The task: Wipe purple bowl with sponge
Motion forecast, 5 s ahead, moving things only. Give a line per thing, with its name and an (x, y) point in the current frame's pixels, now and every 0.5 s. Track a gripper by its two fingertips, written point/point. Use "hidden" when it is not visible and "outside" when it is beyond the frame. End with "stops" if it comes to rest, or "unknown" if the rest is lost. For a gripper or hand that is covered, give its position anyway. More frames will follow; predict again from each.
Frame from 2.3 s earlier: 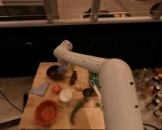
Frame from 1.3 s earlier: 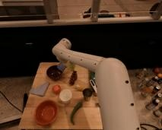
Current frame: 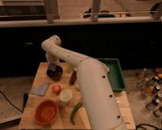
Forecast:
blue sponge: (52, 67) (52, 71) (54, 73) (57, 72) (58, 69) (55, 69) (52, 70) (53, 72) (56, 73) (58, 70) (57, 68)
robot's right gripper: (53, 66)/(52, 66) (52, 70)/(51, 70) (53, 73)/(52, 73) (57, 71)/(57, 71) (59, 68)/(58, 68) (56, 68)/(55, 67) (51, 70)/(50, 70) (52, 73)/(51, 73) (56, 73)/(55, 73) (58, 69)/(57, 69) (57, 67)/(56, 66)

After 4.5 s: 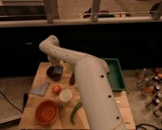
blue sponge: (58, 70) (57, 68) (54, 67) (53, 69) (56, 72) (59, 71) (60, 68) (58, 67) (55, 69) (56, 70) (58, 71)
robot's right gripper: (58, 69)/(57, 69) (57, 67)/(56, 66) (53, 66)/(52, 66) (53, 69)/(52, 69) (55, 72)/(54, 72) (59, 71)/(58, 71) (60, 68)/(59, 68) (57, 67)/(56, 67) (54, 68)/(53, 68) (54, 71)/(53, 71) (57, 72)/(56, 72)

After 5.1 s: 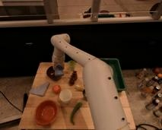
blue sponge: (59, 71) (62, 68) stops
robot's right gripper: (58, 72)/(57, 72) (60, 69)/(59, 69) (61, 68)/(60, 68) stops

